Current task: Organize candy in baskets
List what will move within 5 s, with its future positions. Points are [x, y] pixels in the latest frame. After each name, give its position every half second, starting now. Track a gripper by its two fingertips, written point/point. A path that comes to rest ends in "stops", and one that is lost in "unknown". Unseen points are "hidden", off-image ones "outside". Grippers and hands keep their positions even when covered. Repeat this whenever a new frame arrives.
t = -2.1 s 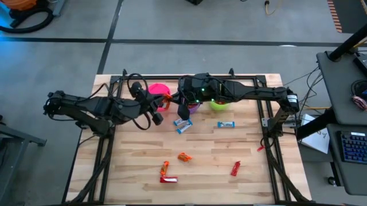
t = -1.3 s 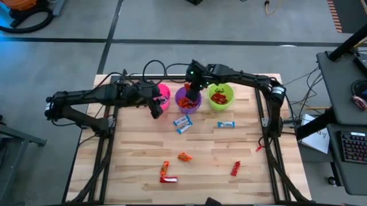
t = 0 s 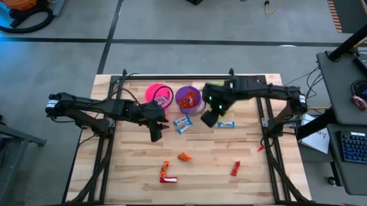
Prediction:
red wrapped candy bar: [236, 168] [236, 168] [236, 168] [236, 168] [235, 169] [231, 167] [219, 158] [208, 136] [200, 117] [208, 107] [215, 97]
robot's left gripper: [168, 122]/[169, 126] [173, 124]/[174, 128] [178, 125]/[179, 129] [176, 136]/[177, 139] [176, 140]/[177, 144] [176, 140]/[178, 144] [174, 139]/[175, 142] [169, 135]/[170, 139] [163, 123]/[165, 126] [157, 109]/[159, 113] [153, 98]/[156, 102]
robot's right gripper: [207, 121]/[211, 116] [222, 140]/[227, 135] [232, 156]/[238, 152] [234, 163]/[240, 161] [235, 164]/[240, 162] [236, 163]/[236, 163] [219, 152]/[219, 152] [204, 130]/[204, 130] [202, 108]/[202, 107] [217, 85]/[217, 85] [233, 80]/[233, 80]

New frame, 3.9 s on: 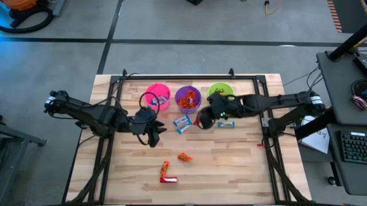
red wrapped candy bar: [199, 119] [206, 109] [214, 99] [221, 89] [221, 93] [221, 97] stops
robot's left gripper: [164, 125]/[166, 129] [158, 112]/[160, 116] [154, 98]/[156, 102] [150, 90]/[153, 93] [152, 85]/[154, 88] [152, 84]/[155, 86] [153, 111]/[154, 114] [153, 138]/[155, 141] [154, 151]/[157, 153] [162, 158]/[168, 162] [164, 160]/[168, 162]
robot's right gripper: [202, 112]/[202, 111] [209, 90]/[210, 89] [233, 80]/[233, 80] [224, 74]/[224, 74] [223, 82]/[223, 82] [218, 86]/[221, 83] [215, 81]/[218, 77] [210, 87]/[214, 84] [208, 91]/[213, 87] [209, 94]/[213, 90] [209, 95]/[213, 90]

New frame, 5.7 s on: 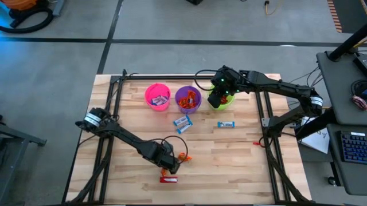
orange wrapped candy: [165, 169] [159, 159] [167, 129] [173, 109] [180, 100] [180, 100] [188, 94] [194, 91] [191, 97] stops
robot's left gripper: [166, 163]/[168, 164] [163, 154]/[163, 154] [167, 118]/[167, 119] [174, 99]/[174, 99] [180, 94]/[181, 95] [181, 94]/[182, 95] [173, 96]/[175, 98] [166, 100]/[169, 102] [168, 110]/[170, 113] [171, 124]/[173, 127] [165, 156]/[166, 160]
robot's right gripper: [210, 96]/[213, 91] [205, 99]/[207, 94] [191, 105]/[191, 99] [186, 107]/[185, 100] [182, 105]/[182, 99] [181, 102]/[181, 102] [185, 94]/[185, 93] [195, 94]/[195, 93] [192, 96]/[194, 92] [195, 93]/[198, 88] [199, 89]/[202, 83]

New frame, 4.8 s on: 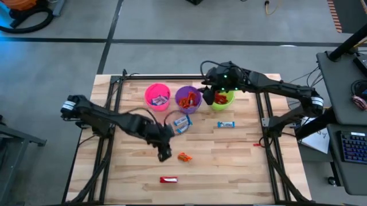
red and white candy bar: [169, 180] [169, 180] [169, 180] [168, 180] [166, 175] [167, 136] [181, 100] [183, 97] [186, 94] hidden hidden
robot's left gripper: [169, 146]/[170, 150] [160, 167]/[160, 174] [160, 174]/[161, 182] [163, 177]/[163, 182] [160, 174]/[160, 175] [168, 131]/[168, 131] [175, 102]/[176, 102] [182, 99]/[182, 99] [182, 98]/[184, 100] [174, 93]/[180, 99] [171, 87]/[176, 92]
robot's right gripper: [198, 90]/[201, 84] [200, 91]/[203, 85] [200, 91]/[203, 85] [200, 92]/[203, 86] [202, 91]/[205, 85] [199, 90]/[200, 83] [193, 94]/[192, 87] [189, 95]/[188, 88] [188, 93]/[188, 92] [217, 83]/[217, 83] [216, 86]/[218, 85]

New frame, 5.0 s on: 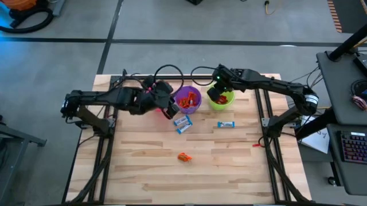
blue and white candy bar: [226, 124] [226, 124] [226, 124] [226, 124] [226, 124] [226, 124] [227, 128] [229, 138] [230, 142] [227, 138] [222, 130]
robot's left gripper: [171, 87]/[176, 92] [176, 93]/[179, 99] [171, 94]/[173, 99] [165, 89]/[168, 95] [164, 90]/[168, 95] [163, 88]/[167, 93] [163, 88]/[167, 93] [163, 88]/[167, 93] [164, 88]/[167, 93] [166, 90]/[170, 94] [170, 92]/[174, 96]
robot's right gripper: [216, 86]/[218, 85] [214, 87]/[219, 83] [213, 92]/[217, 88] [229, 118]/[233, 114] [232, 132]/[235, 126] [229, 130]/[231, 123] [228, 129]/[231, 123] [228, 139]/[230, 133] [230, 137]/[234, 133] [227, 139]/[233, 136] [227, 137]/[228, 137]

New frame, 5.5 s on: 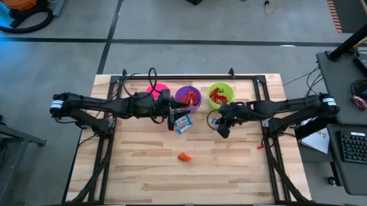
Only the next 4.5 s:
blue and white candy bar: [217, 123] [207, 104] [200, 93] [197, 94] [197, 94] [197, 94] [197, 94] [196, 94] [180, 93] [155, 94]
robot's left gripper: [188, 105]/[190, 111] [191, 100]/[194, 104] [192, 95]/[195, 99] [193, 88]/[196, 93] [197, 91]/[199, 96] [197, 88]/[199, 92] [198, 90]/[200, 93] [199, 91]/[199, 91] [193, 91]/[193, 91] [155, 88]/[155, 88]
robot's right gripper: [216, 123]/[216, 123] [209, 102]/[209, 101] [201, 91]/[201, 90] [200, 92]/[201, 91] [200, 93]/[201, 92] [200, 93]/[201, 93] [200, 93]/[201, 93] [200, 94]/[201, 92] stops

